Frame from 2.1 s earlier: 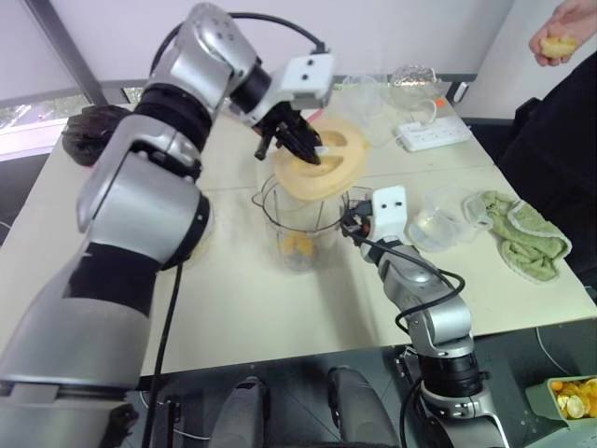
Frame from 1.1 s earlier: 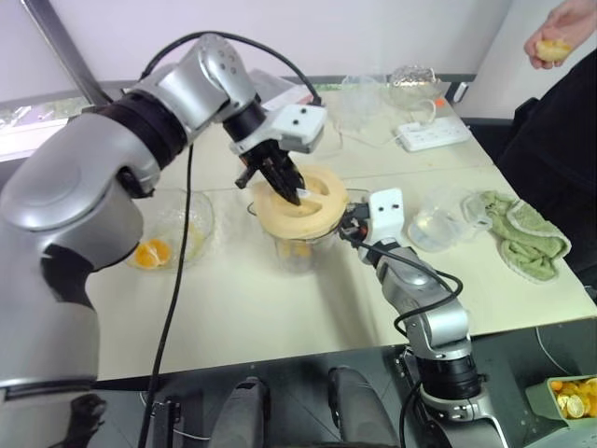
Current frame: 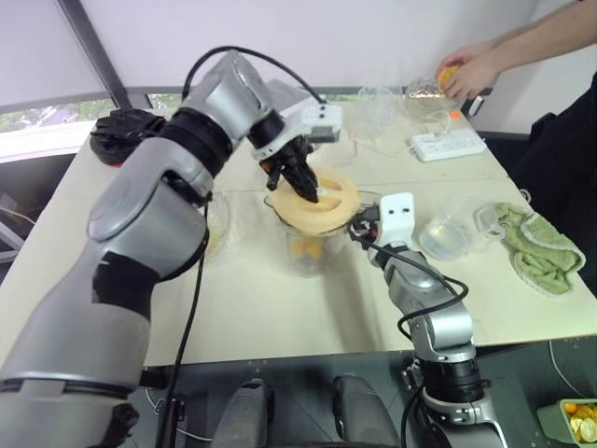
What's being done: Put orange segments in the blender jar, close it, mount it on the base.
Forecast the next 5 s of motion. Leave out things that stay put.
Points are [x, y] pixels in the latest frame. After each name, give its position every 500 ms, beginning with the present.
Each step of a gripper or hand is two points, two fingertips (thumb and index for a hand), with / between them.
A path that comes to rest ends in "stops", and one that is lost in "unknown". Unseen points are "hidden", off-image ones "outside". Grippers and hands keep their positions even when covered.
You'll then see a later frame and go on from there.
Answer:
yellow blender lid: [314, 201] [314, 200] [315, 201] [315, 203] [315, 203] [313, 203] [312, 203] [309, 203] [318, 189] [333, 156] [318, 158]
clear blender jar: [312, 227] [312, 226] [312, 226] [312, 226] [312, 226] [312, 226] [309, 225] [307, 224] [314, 212] [326, 185] [319, 187]
orange segments: [306, 248] [307, 248] [307, 248] [307, 248] [307, 248] [305, 248] [303, 247] [301, 247] [309, 235] [318, 210] [316, 213]
peeled orange: [450, 79] [441, 90] [435, 99] [433, 102] [432, 101] [432, 101] [427, 98] [423, 94] stops
green cloth: [538, 246] [538, 246] [538, 246] [542, 245] [551, 243] [556, 243] [556, 229] [537, 232] [539, 228] [524, 239] [528, 241]
left gripper: [316, 202]/[318, 187] [316, 201]/[317, 187] [315, 203]/[318, 189] [316, 205]/[318, 190] [317, 205]/[316, 190] [316, 206]/[314, 190] [327, 204]/[318, 176] [318, 132]/[297, 99] [278, 193]/[252, 162] [268, 236]/[239, 211] [275, 238]/[245, 214]
right gripper: [357, 216]/[364, 207] [357, 216]/[364, 207] [357, 216]/[364, 207] [357, 216]/[364, 207] [357, 216]/[364, 207] [357, 216]/[364, 207] [355, 214]/[361, 206] [353, 212]/[360, 204] [361, 207]/[368, 198] [377, 181]/[385, 172] [358, 170]/[368, 160]
human hand on the left: [448, 71]/[436, 77] [477, 96]/[465, 104] [517, 123]/[505, 133] [546, 152]/[537, 153] [571, 193]/[561, 193] [588, 216]/[576, 211] [578, 197]/[564, 191] [564, 195]/[526, 190] [557, 201]/[532, 209] [524, 143]/[534, 176] [528, 130]/[544, 153]
human hand on the right: [455, 76]/[443, 90] outside outside outside outside [591, 231]/[592, 243] [585, 216]/[581, 227] [571, 228]/[572, 240] [573, 226]/[559, 248] [555, 215]/[528, 234] outside

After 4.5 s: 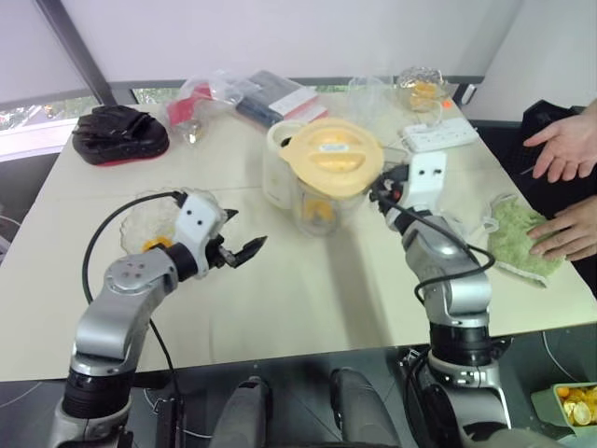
yellow blender lid: [333, 156] [318, 158] [321, 167] [325, 176] [339, 159] [355, 138] [365, 73] [307, 9] [296, 16] [290, 27] [293, 36]
clear blender jar: [326, 185] [319, 187] [321, 195] [324, 203] [335, 189] [348, 172] [356, 122] [304, 76] [296, 80] [293, 88] [295, 93]
orange segments: [318, 210] [316, 213] [317, 219] [318, 226] [326, 214] [336, 199] [341, 150] [295, 108] [289, 112] [288, 119] [289, 124]
left gripper: [268, 236]/[239, 211] [275, 238]/[245, 214] [278, 241]/[250, 214] [281, 244]/[255, 215] [283, 243]/[257, 214] [285, 243]/[259, 213] [283, 236]/[256, 207] [272, 209]/[239, 186] [267, 211]/[232, 189] stops
right gripper: [377, 181]/[385, 172] [358, 170]/[368, 160] [361, 188]/[378, 174] [363, 206]/[389, 189] [378, 189]/[399, 173] [396, 169]/[409, 157] [412, 115]/[421, 105] [361, 58]/[371, 49] [348, 61]/[357, 52] [338, 68]/[348, 60] [338, 77]/[349, 69]
human hand on the left: [524, 143]/[534, 176] [528, 130]/[544, 153] [525, 133]/[529, 152] [522, 135]/[515, 151] [528, 136]/[521, 150] [528, 136]/[521, 148] [534, 138]/[528, 147] [540, 139]/[537, 149] stops

